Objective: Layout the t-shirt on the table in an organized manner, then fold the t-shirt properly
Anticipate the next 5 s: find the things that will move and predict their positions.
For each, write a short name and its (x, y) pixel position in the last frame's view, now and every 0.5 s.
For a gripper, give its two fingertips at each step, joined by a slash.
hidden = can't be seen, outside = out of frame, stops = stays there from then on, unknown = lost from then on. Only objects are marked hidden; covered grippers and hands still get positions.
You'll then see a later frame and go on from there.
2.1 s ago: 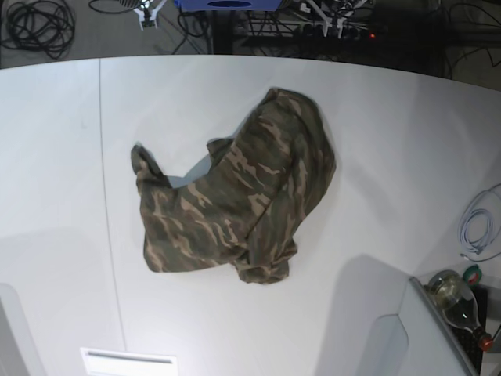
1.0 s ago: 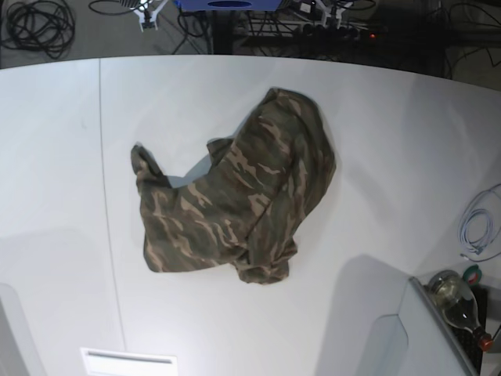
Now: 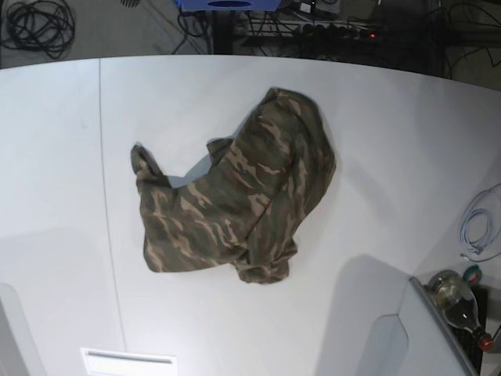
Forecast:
camouflage t-shirt: (243, 196) (243, 196) (243, 196) (243, 196) (243, 196) (247, 200) (233, 207) (228, 208) (227, 208) (219, 209) (196, 217)
robot's left gripper: outside (379, 11)/(379, 11) (367, 95)/(367, 95) (330, 206)/(330, 206) (299, 163)/(299, 163) (273, 128)/(273, 128) (250, 190)/(250, 190) (382, 186)/(382, 186) (418, 154)/(412, 155) (387, 161)/(381, 161) (355, 164)/(349, 163)
robot's right gripper: outside outside (110, 38)/(109, 38) (98, 155)/(98, 155) (140, 165)/(139, 165) (153, 218)/(152, 218) (106, 276)/(106, 276) (154, 157)/(118, 160) (197, 139)/(164, 142) (153, 143)/(151, 144) (71, 162)/(68, 162)

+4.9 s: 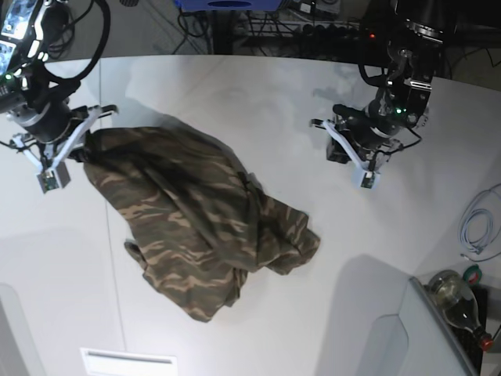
camouflage t-shirt: (200, 216) (180, 219) (174, 219) (174, 219) (170, 210) (165, 198) (152, 195) (158, 193) (163, 184) stops
robot's left gripper: (337, 160)/(331, 159) (391, 154)/(385, 154) (401, 153)/(376, 154) (407, 151)/(377, 152) (404, 159)/(374, 160) (315, 221)/(284, 218) (294, 165)/(291, 163) (317, 160)/(312, 158) (414, 147)/(391, 149) (455, 151)/(433, 153) (417, 161)/(394, 159)
robot's right gripper: (93, 162)/(90, 163) (35, 178)/(33, 177) (142, 152)/(109, 171) (205, 162)/(174, 186) (184, 148)/(184, 149) (168, 126)/(168, 126) (113, 144)/(113, 144) (116, 161)/(78, 173) (110, 119)/(80, 120) (117, 112)/(96, 101) (126, 103)/(125, 102)

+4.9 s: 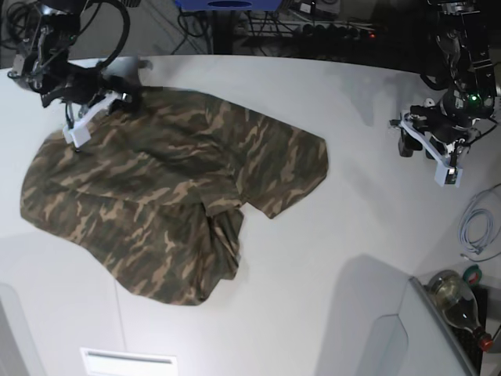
camouflage t-shirt: (163, 183) (153, 176) (153, 176) (153, 176) (162, 184) (176, 188) (185, 189) (181, 191) stops
robot's left gripper: (426, 156)/(403, 154) (357, 204)/(334, 202) (265, 220)/(231, 220) (244, 220)/(219, 222) (277, 262)/(276, 262) (365, 241)/(364, 241) (343, 273)/(341, 273) (301, 285)/(298, 285) (359, 253)/(315, 260) (348, 183)/(319, 186) (341, 204)/(314, 209)
robot's right gripper: (132, 110)/(128, 108) (91, 109)/(90, 109) (92, 107)/(91, 107) (92, 107)/(91, 107) (66, 125)/(64, 125) (30, 171)/(29, 171) (47, 191)/(45, 191) (36, 209)/(35, 209) (43, 195)/(42, 195) (46, 194)/(45, 194) (48, 194)/(47, 194)

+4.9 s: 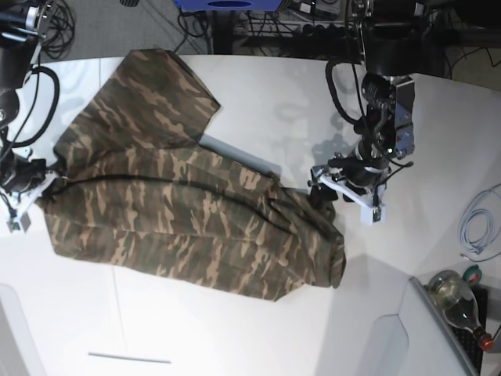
camouflage t-shirt: (179, 192) (187, 195) (193, 194) (197, 192) (201, 190) (200, 180) (185, 213) (155, 310) (158, 330) (168, 298) (177, 259)
robot's left gripper: (345, 199)/(317, 204) (334, 208)/(333, 208) (389, 235)/(388, 235) (378, 168)/(377, 168) (378, 160)/(376, 160) (390, 163)/(389, 162) (353, 217)/(352, 217) outside outside (335, 214)/(334, 214) (335, 198)/(334, 198)
robot's right gripper: (48, 194)/(47, 194) (48, 195)/(47, 195) (68, 232)/(67, 231) (49, 175)/(21, 169) (100, 125)/(73, 123) (86, 109)/(85, 109) (43, 203)/(43, 203) outside outside (42, 185)/(41, 185) (50, 176)/(49, 176)

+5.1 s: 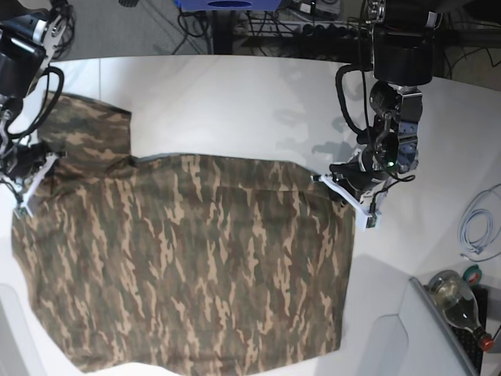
camouflage t-shirt: (179, 251) (182, 246) (182, 246) (183, 245) (183, 245) (183, 245) (183, 245) (183, 245) (183, 244) stops
robot's left gripper: (335, 196)/(334, 196) (391, 163)/(358, 163) (333, 211)/(333, 211) (334, 190)/(334, 190) (339, 169)/(339, 169) (354, 155)/(354, 155) (350, 155)/(350, 155) (383, 149)/(383, 149) (350, 176)/(350, 176) (352, 161)/(352, 161) (349, 160)/(349, 160)
robot's right gripper: (51, 173)/(48, 173) (40, 163)/(13, 167) (51, 152)/(50, 152) (64, 136)/(63, 136) stops

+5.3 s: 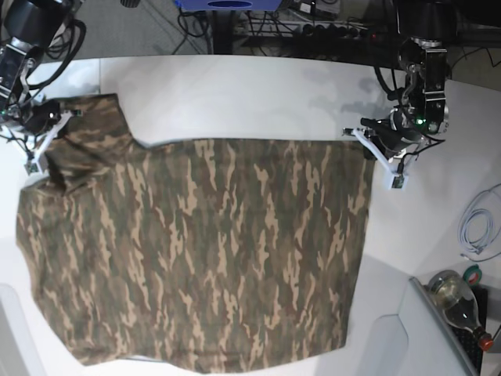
camouflage t-shirt: (189, 241) (193, 230) (193, 230) (193, 230) (193, 230) (193, 230) (193, 230) (194, 217) (196, 200) (200, 199) (194, 231)
robot's left gripper: (369, 152)/(369, 152) (372, 148)/(372, 148) (402, 164)/(402, 164) (419, 119)/(391, 122) (395, 132)/(374, 140) (366, 148)/(350, 154) (361, 144)/(361, 145) (364, 145)/(363, 145) (380, 127)/(379, 127) (387, 149)/(385, 149) (371, 196)/(369, 196)
robot's right gripper: (62, 135)/(60, 135) (92, 98)/(90, 98) (64, 125)/(61, 125) (42, 133)/(16, 128) (45, 130)/(20, 124) (35, 127)/(14, 117) (63, 130)/(37, 122) (62, 124)/(56, 122) (42, 103)/(42, 103) (53, 123)/(52, 123) (31, 170)/(30, 170)

